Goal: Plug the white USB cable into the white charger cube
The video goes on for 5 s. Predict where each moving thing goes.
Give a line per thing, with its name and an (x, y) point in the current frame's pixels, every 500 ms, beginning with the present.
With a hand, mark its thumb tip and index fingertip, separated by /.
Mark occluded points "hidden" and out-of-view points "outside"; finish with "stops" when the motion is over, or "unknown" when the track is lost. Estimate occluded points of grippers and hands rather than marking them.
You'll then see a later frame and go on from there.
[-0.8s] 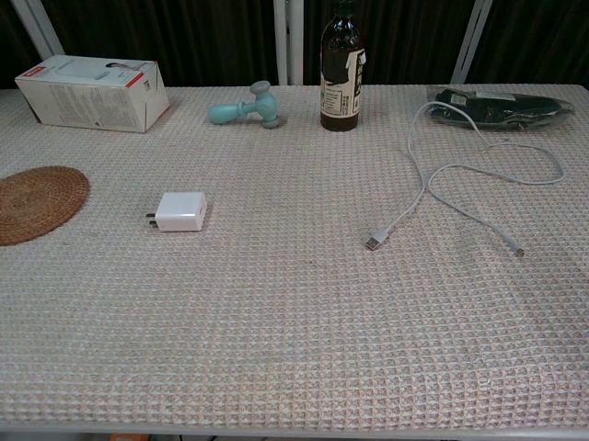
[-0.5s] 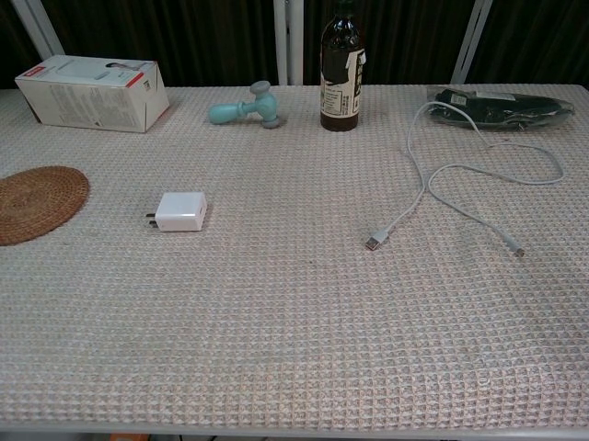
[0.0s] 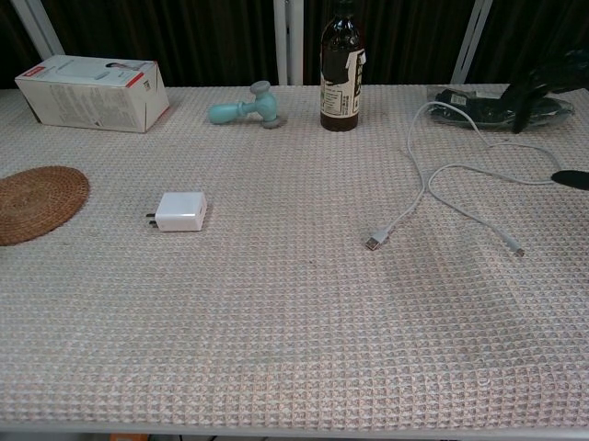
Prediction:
white USB cable: (465, 177) (465, 177) (465, 177) (465, 177) (466, 176) (470, 172) (477, 166) stops
left robot hand: outside outside outside outside outside outside (128, 228)/(168, 175) (166, 237)/(200, 188) (165, 233)/(196, 190) (170, 230)/(196, 191) (171, 221)/(184, 183)
right robot hand: (553, 177)/(516, 130) (452, 216)/(424, 188) (390, 240)/(370, 226) (387, 240)/(374, 231) (391, 227)/(379, 219) (409, 200)/(398, 191) (436, 153)/(426, 143) (441, 131)/(431, 122) (444, 137)/(434, 128) stops

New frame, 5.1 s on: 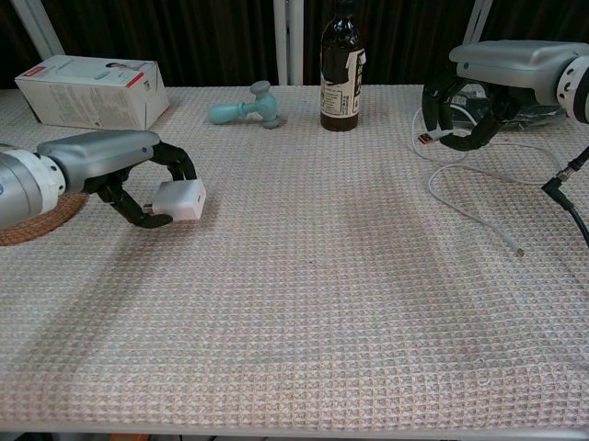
white charger cube: (179, 199) (157, 164) (170, 130) (184, 121) (190, 120) (198, 120) (202, 121) (205, 123) (200, 129) (176, 153) (175, 169)
white USB cable: (478, 164) (457, 165) (437, 165) (428, 162) (421, 161) (418, 161) (416, 162) (415, 162) (415, 165) (408, 171) (406, 174)
left robot hand: (171, 219)/(181, 181) (154, 185)/(153, 143) (170, 150)/(161, 112) (184, 140)/(171, 103) (192, 140)/(176, 101) (200, 140)/(183, 101) (203, 140)/(187, 101) (206, 142)/(190, 103) (201, 148)/(186, 109) (176, 168)/(162, 131) outside
right robot hand: (441, 139)/(431, 130) (347, 149)/(338, 139) (280, 136)/(275, 125) (257, 126)/(255, 114) (246, 121)/(245, 109) (241, 122)/(240, 110) (237, 125)/(236, 113) (236, 132)/(233, 116) (250, 144)/(248, 111) (294, 142)/(297, 85) outside

